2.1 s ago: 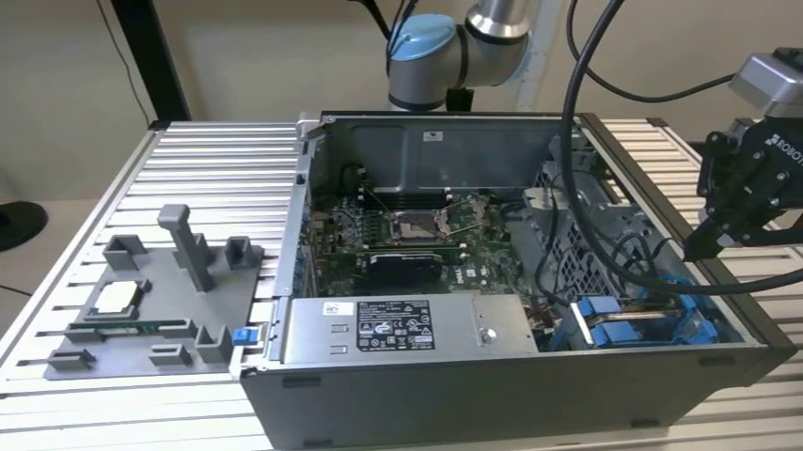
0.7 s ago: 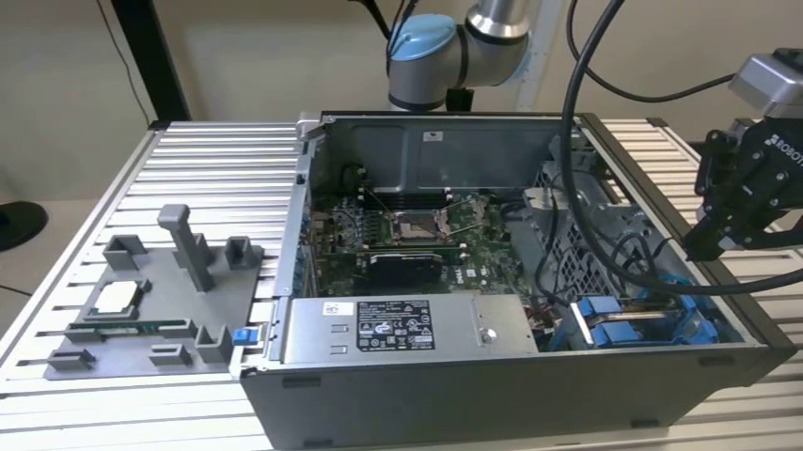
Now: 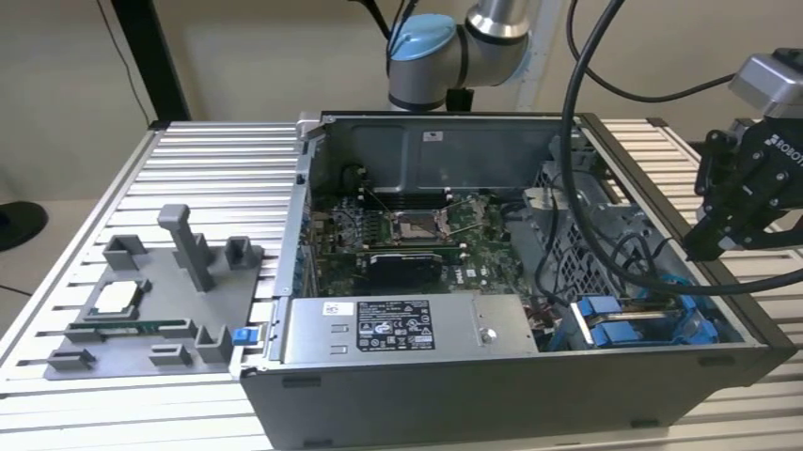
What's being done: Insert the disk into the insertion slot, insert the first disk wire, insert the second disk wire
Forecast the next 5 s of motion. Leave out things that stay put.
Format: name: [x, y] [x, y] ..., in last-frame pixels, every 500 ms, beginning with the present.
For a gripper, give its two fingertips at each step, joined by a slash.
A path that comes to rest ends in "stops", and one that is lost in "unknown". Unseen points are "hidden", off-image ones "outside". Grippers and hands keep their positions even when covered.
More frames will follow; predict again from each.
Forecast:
black disk cable: [646, 261] [646, 261] [646, 261] [646, 261] [645, 258] [644, 256] [638, 254] [631, 251] [623, 249] [616, 247] [615, 250]
gripper: [679, 208]/[735, 278] [695, 249]/[695, 249] [695, 249]/[695, 249] [695, 249]/[695, 249] [695, 249]/[695, 249] [694, 245]/[694, 245] [688, 241]/[688, 241] [678, 240]/[678, 240] [662, 238]/[662, 238] [649, 238]/[649, 238] [640, 246]/[640, 246]

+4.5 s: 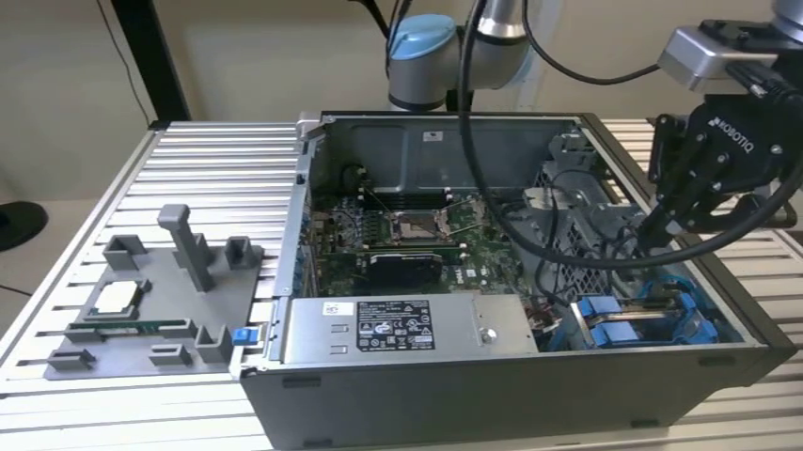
gripper: [649, 238]/[649, 238] [640, 246]/[640, 246] [637, 259]/[637, 259] [636, 273]/[636, 273] [635, 279]/[635, 279] [634, 280]/[634, 280] [632, 286]/[632, 286] [633, 291]/[633, 291] [638, 290]/[638, 290] stops

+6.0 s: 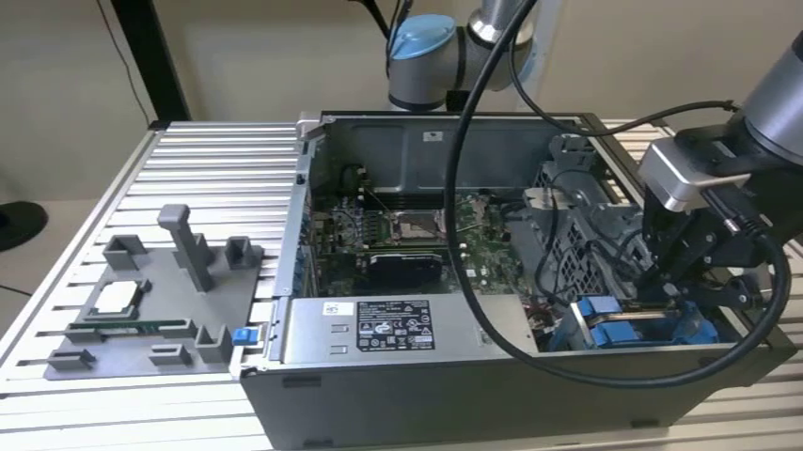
gripper: [648, 290]/[648, 290] [646, 289]/[646, 289] [645, 287]/[645, 287] [646, 287]/[646, 287] [646, 288]/[646, 288] [646, 289]/[646, 289] [645, 290]/[645, 290] [644, 293]/[644, 293] [636, 276]/[655, 310] [628, 251]/[673, 330] [636, 238]/[684, 319]

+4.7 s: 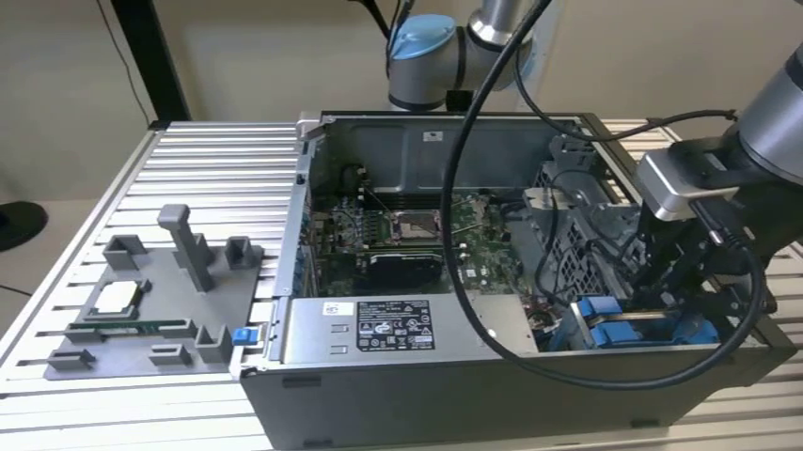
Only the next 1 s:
gripper: [630, 247]/[676, 327] [640, 231]/[689, 312] [651, 215]/[704, 297]

